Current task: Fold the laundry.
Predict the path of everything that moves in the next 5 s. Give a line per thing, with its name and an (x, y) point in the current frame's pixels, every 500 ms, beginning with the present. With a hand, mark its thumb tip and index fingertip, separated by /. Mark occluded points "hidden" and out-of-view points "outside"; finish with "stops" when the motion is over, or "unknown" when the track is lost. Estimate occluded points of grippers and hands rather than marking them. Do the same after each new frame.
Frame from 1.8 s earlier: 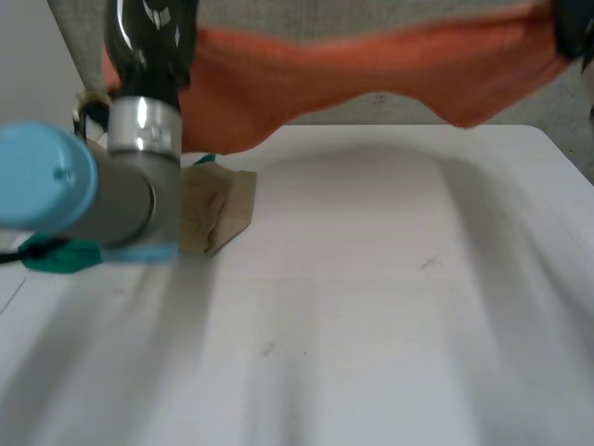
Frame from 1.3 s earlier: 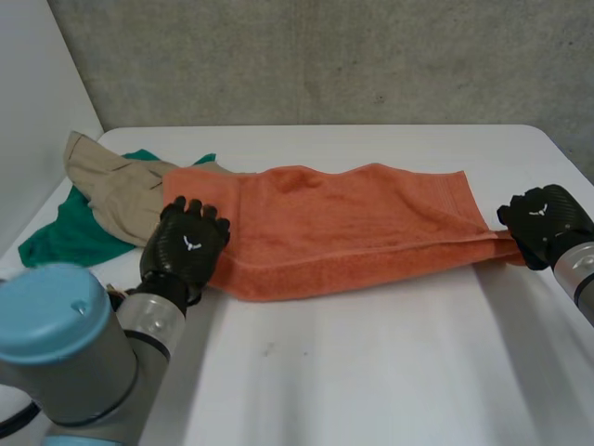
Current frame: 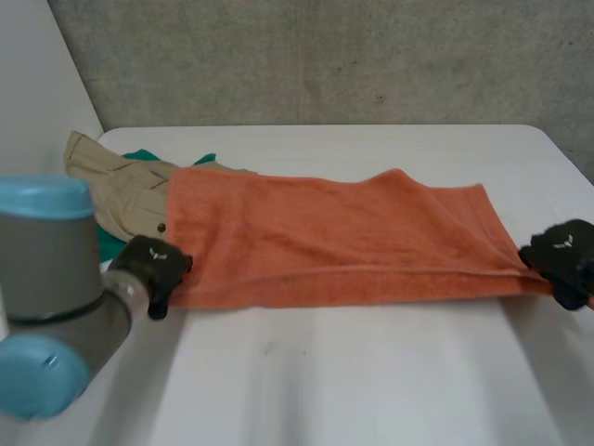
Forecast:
orange towel: (345, 242) (359, 243) (372, 244) (381, 244) (381, 244) (432, 261) (390, 255) (369, 260) (360, 262) (325, 261) (327, 263)
left robot hand: (162, 311)/(188, 268) (188, 259)/(208, 218) (213, 208)/(227, 168) (224, 199)/(237, 148) (213, 256)/(234, 173) (196, 242)/(216, 153) (187, 242)/(206, 152) (219, 241)/(243, 152) (241, 235)/(267, 144) (234, 234)/(255, 140) (295, 297)/(312, 217)
right robot hand: (563, 302)/(525, 258) (549, 262)/(519, 222) (534, 223)/(512, 185) (534, 226)/(516, 186) (555, 295)/(538, 243) outside (437, 209)/(402, 157) (410, 264)/(376, 207) (428, 280)/(402, 226) (323, 289)/(292, 215) (361, 291)/(345, 222)

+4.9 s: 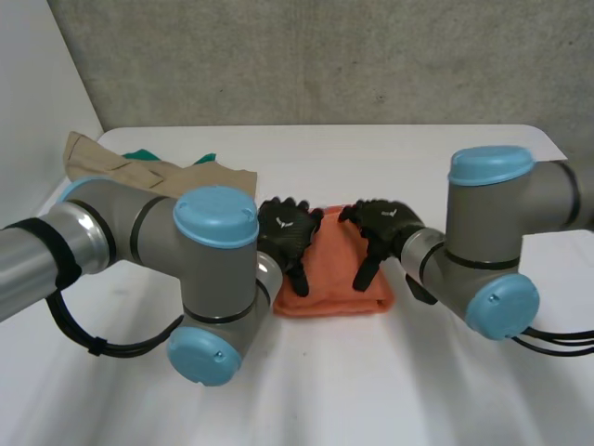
orange towel: (329, 262) (325, 264) (324, 263) (334, 251) (422, 210) (529, 190) (553, 192) stops
khaki shorts: (162, 195) (162, 195) (162, 195) (162, 195) (162, 195) (162, 195) (162, 195) (162, 195) (179, 181) (262, 199) (347, 258)
left robot hand: (303, 293)/(319, 212) (293, 273)/(326, 190) (312, 228)/(367, 134) (313, 235)/(366, 140) (315, 238)/(368, 141) (319, 242)/(374, 144) (311, 235)/(360, 135) (229, 235)/(267, 153) (185, 215)/(213, 155) (259, 196)/(282, 125) (266, 241)/(287, 154)
right robot hand: (359, 287)/(342, 217) (376, 309)/(365, 237) (380, 321)/(375, 246) (375, 284)/(370, 225) (465, 215)/(465, 181) outside outside outside (439, 271)/(412, 191) (476, 241)/(452, 155) (458, 239)/(430, 158)

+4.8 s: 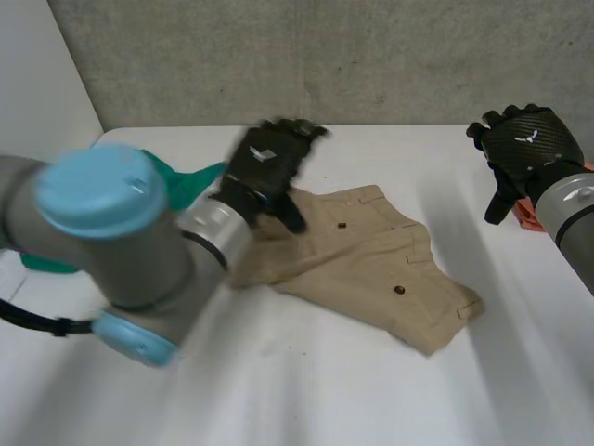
khaki shorts: (347, 258) (347, 258) (349, 259) (326, 250) (307, 243) (311, 247) (308, 248) (305, 249) (308, 241) (300, 217) (294, 238)
left robot hand: (300, 229)/(324, 132) (214, 259)/(232, 188) (223, 258)/(234, 221) (223, 202)/(232, 160) (227, 156)/(234, 104) (254, 196)/(261, 118) (280, 258)/(288, 185) (307, 321)/(314, 252) (302, 283)/(313, 221) (262, 151)/(283, 99) (250, 99)/(284, 28)
right robot hand: (492, 219)/(470, 131) (408, 269)/(369, 199) (405, 257)/(377, 224) (403, 229)/(378, 191) (401, 205)/(378, 158) (400, 222)/(378, 156) (403, 260)/(383, 204) (405, 299)/(389, 253) (412, 272)/(391, 228) (423, 171)/(395, 119) (414, 113)/(389, 62)

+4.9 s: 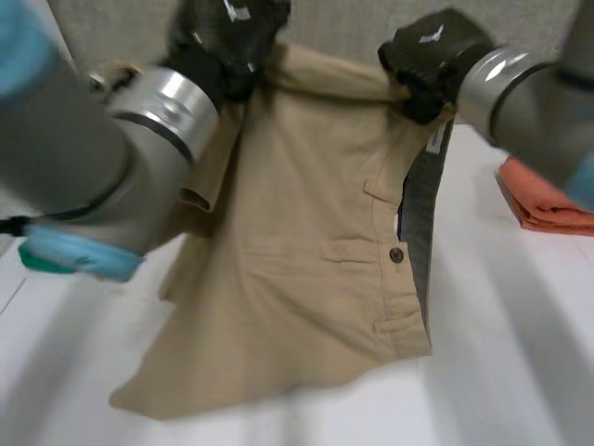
khaki shorts: (292, 232) (302, 269) (302, 269) (300, 267) (299, 264) (296, 258) (316, 270) (338, 235) (331, 114) (332, 227) (348, 289)
left robot hand: (246, 93)/(281, 28) (269, 135)/(293, 39) (217, 296)/(238, 215) (195, 320)/(211, 255) (173, 343)/(185, 296) (174, 307)/(186, 263) (175, 341)/(203, 279) (220, 214)/(240, 161) (210, 107)/(219, 42) (201, 306)/(229, 250) (222, 323)/(260, 261)
right robot hand: (414, 113)/(385, 63) (417, 119)/(407, 64) (428, 303)/(380, 229) (430, 317)/(391, 248) (433, 332)/(402, 266) (415, 315)/(396, 276) (467, 292)/(436, 251) (472, 202)/(446, 160) (459, 94)/(441, 43) (451, 280)/(417, 237) (479, 349)/(430, 304)

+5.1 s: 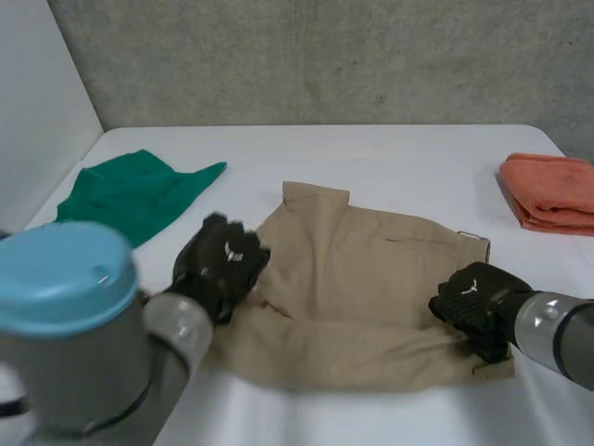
khaki shorts: (351, 295) (347, 298) (344, 299) (343, 299) (343, 299) (348, 287) (356, 268) (364, 248) (362, 256) (359, 265) (357, 272)
left robot hand: (226, 318)/(265, 256) (239, 286)/(272, 234) (239, 269)/(263, 227) (228, 269)/(247, 220) (226, 307)/(255, 255) (233, 312)/(265, 255) (244, 278)/(273, 208) (256, 244)/(280, 161) (282, 243)/(306, 157) (307, 242)/(333, 153) (327, 240)/(356, 148)
right robot hand: (484, 355)/(433, 308) (487, 376)/(435, 327) (487, 387)/(435, 335) (484, 385)/(434, 332) (484, 383)/(434, 330) (481, 365)/(439, 308) (477, 337)/(447, 273) (473, 308)/(455, 238) (451, 286)/(433, 210) (428, 263)/(411, 183) (409, 253)/(391, 168)

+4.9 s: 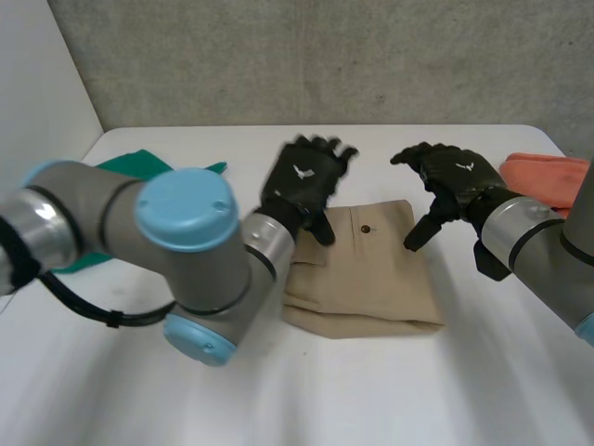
khaki shorts: (357, 271) (356, 273) (355, 274) (355, 271) (401, 228) (511, 148) (567, 148) (570, 173) stops
green cloth: (116, 210) (116, 210) (116, 210) (116, 210) (116, 210) (116, 210) (116, 210) (116, 210) (116, 210) (116, 210) (173, 207)
left robot hand: (328, 242)/(354, 151) (322, 235)/(363, 139) (316, 228)/(373, 128) (317, 240)/(377, 143) (316, 242)/(377, 144) (318, 233)/(377, 133) (323, 229)/(379, 126) (323, 232)/(378, 129) (245, 184)/(275, 85) (140, 207)/(158, 141) (200, 235)/(217, 186)
right robot hand: (410, 245)/(394, 161) (403, 283)/(379, 199) (396, 321)/(364, 238) (377, 322)/(352, 253) (433, 247)/(412, 199) (545, 166)/(536, 119) outside outside (428, 193)/(407, 111) (403, 274)/(371, 193) (418, 304)/(384, 222)

